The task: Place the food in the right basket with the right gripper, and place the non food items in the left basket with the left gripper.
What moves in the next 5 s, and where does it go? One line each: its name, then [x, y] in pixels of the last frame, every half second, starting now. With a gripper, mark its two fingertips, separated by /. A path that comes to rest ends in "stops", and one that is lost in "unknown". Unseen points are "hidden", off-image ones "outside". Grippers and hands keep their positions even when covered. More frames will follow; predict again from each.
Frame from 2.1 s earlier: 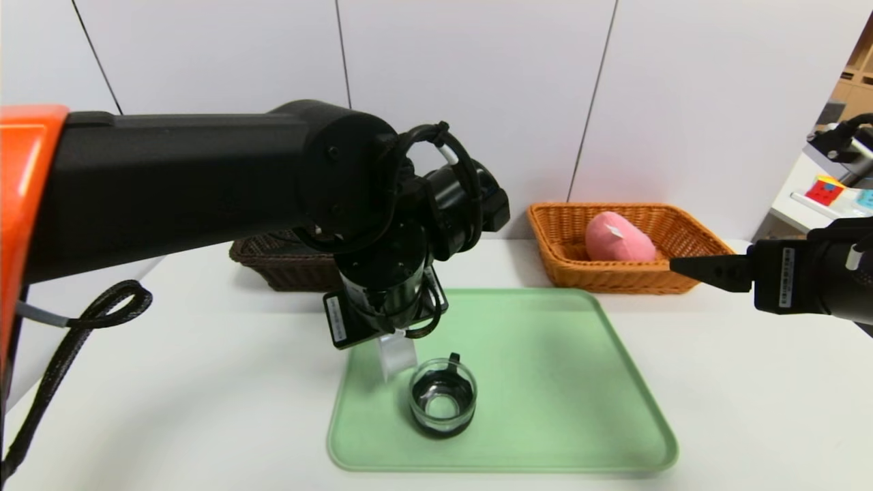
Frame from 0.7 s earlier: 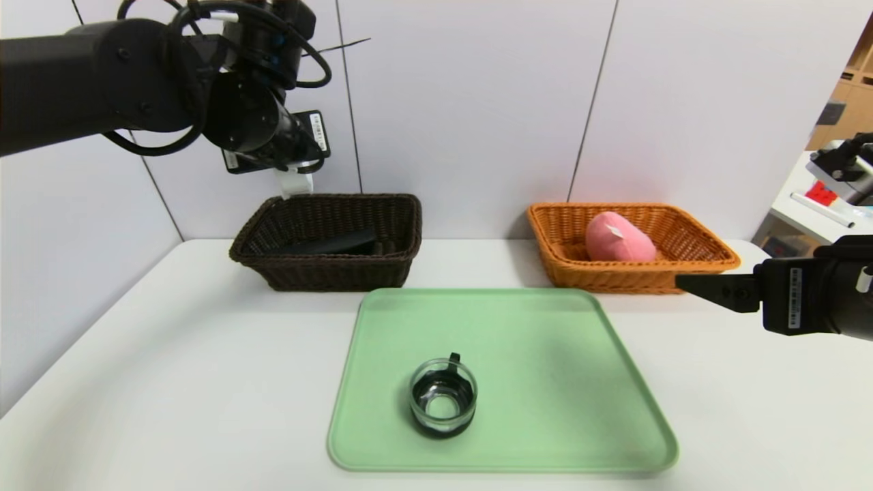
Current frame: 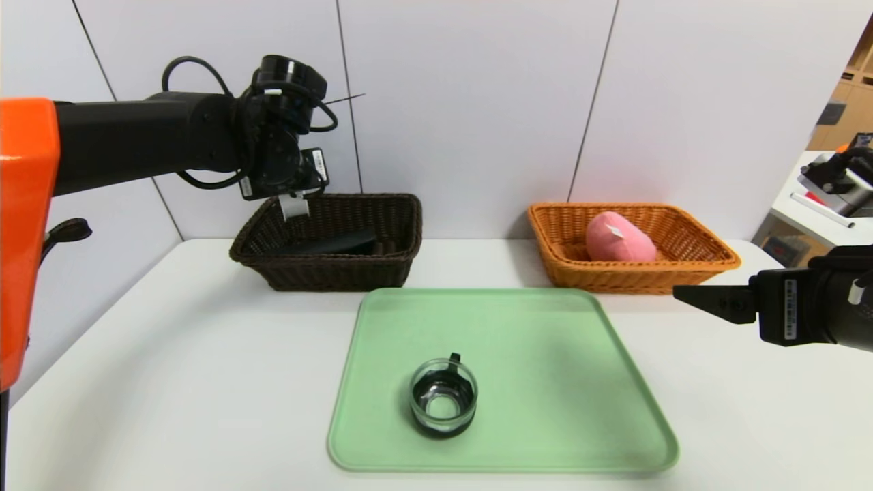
small white plastic piece: [293, 199] [297, 209] [300, 219] [303, 226] [303, 226] [301, 226] [301, 226] hidden hidden [301, 226] hidden
robot's left gripper: [282, 183]/[302, 179] [288, 194]/[307, 190] [288, 207]/[306, 203] [292, 211]/[310, 208] [284, 215]/[317, 208] [276, 206]/[324, 197] [310, 199]/[378, 200] [327, 253]/[408, 257] [342, 308]/[429, 316] [370, 347]/[455, 357] [367, 360]/[448, 373]
robot's right gripper: [682, 293]/[762, 285] [680, 300]/[760, 291] [678, 302]/[758, 293] [677, 307]/[757, 298] [673, 310]/[751, 300] [672, 310]/[750, 299] [674, 310]/[753, 300] [686, 328]/[766, 316] stops

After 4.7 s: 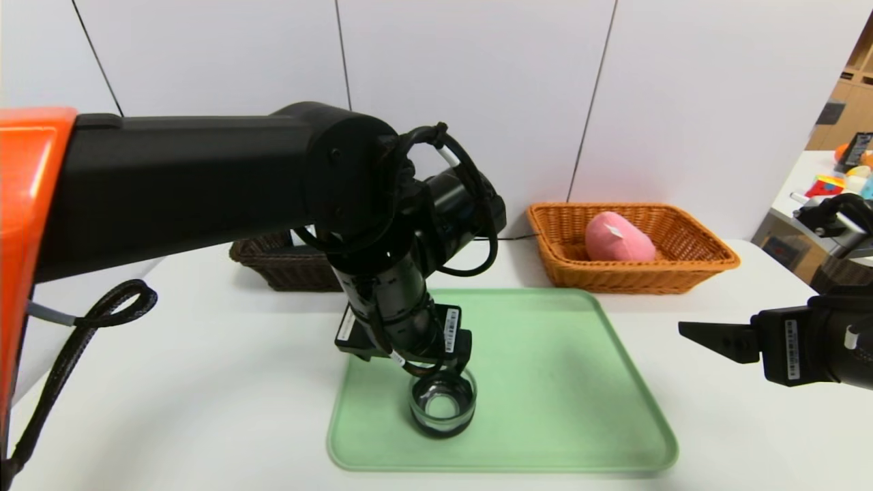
glass cup with black handle: [443, 397] [443, 397] [443, 397] [443, 397] [443, 397] [442, 396] [430, 390] [435, 370] [430, 324] [395, 229] [360, 189]
robot's left gripper: [372, 355]/[455, 366] [367, 363]/[447, 377] [366, 372]/[444, 387] [366, 376]/[443, 392] [366, 378]/[442, 393] [374, 379]/[434, 391] [398, 380]/[401, 381] [392, 373]/[396, 374] [404, 335]/[408, 335] [359, 219]/[363, 218] [330, 193]/[334, 192]
robot's right gripper: [686, 330]/[766, 318] [686, 329]/[766, 319] [688, 329]/[768, 319] [690, 327]/[771, 319] [691, 328]/[772, 319] [691, 331]/[772, 322] [694, 326]/[775, 315] [699, 310]/[781, 301] [706, 329]/[789, 319] [712, 344]/[796, 334] [714, 345]/[798, 335]

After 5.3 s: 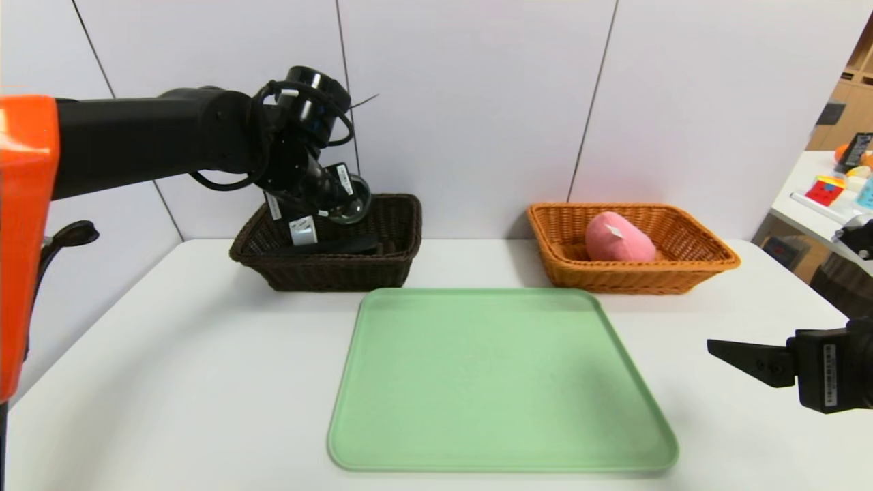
glass cup with black handle: [345, 199] [351, 218] [349, 222] [349, 222] [348, 222] [347, 222] [346, 222] [343, 229] [340, 236] stops
robot's left gripper: [324, 205]/[327, 204] [331, 223]/[334, 222] [330, 226]/[333, 226] [328, 226]/[331, 225] [327, 225]/[330, 224] [327, 225]/[330, 224] [327, 224]/[329, 224] [326, 223]/[328, 222] [315, 225]/[338, 219] [304, 224]/[347, 212] [263, 170]/[331, 178]

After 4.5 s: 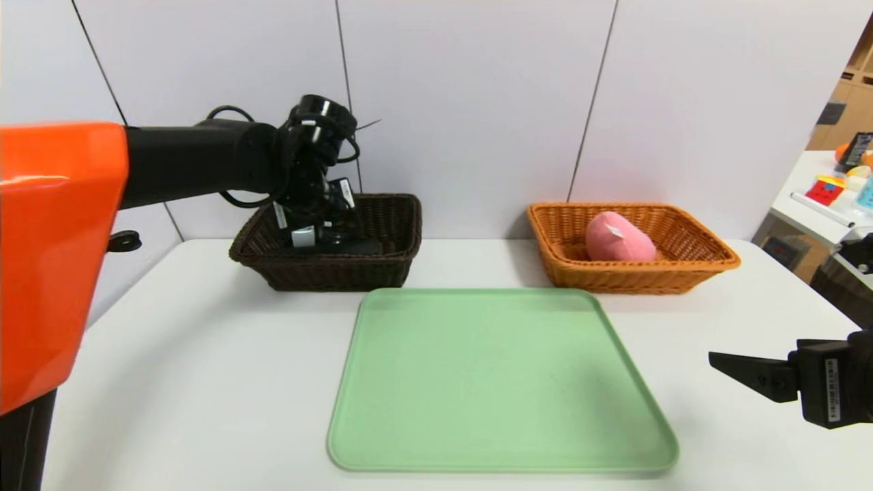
robot's left gripper: [303, 222]/[348, 209] [260, 170]/[329, 180] [175, 219]/[259, 242] outside/[61, 308] outside outside outside outside outside outside outside
robot's right gripper: [715, 360]/[798, 346] [724, 353]/[808, 332] [797, 415]/outside [846, 450]/outside outside outside outside outside outside outside outside

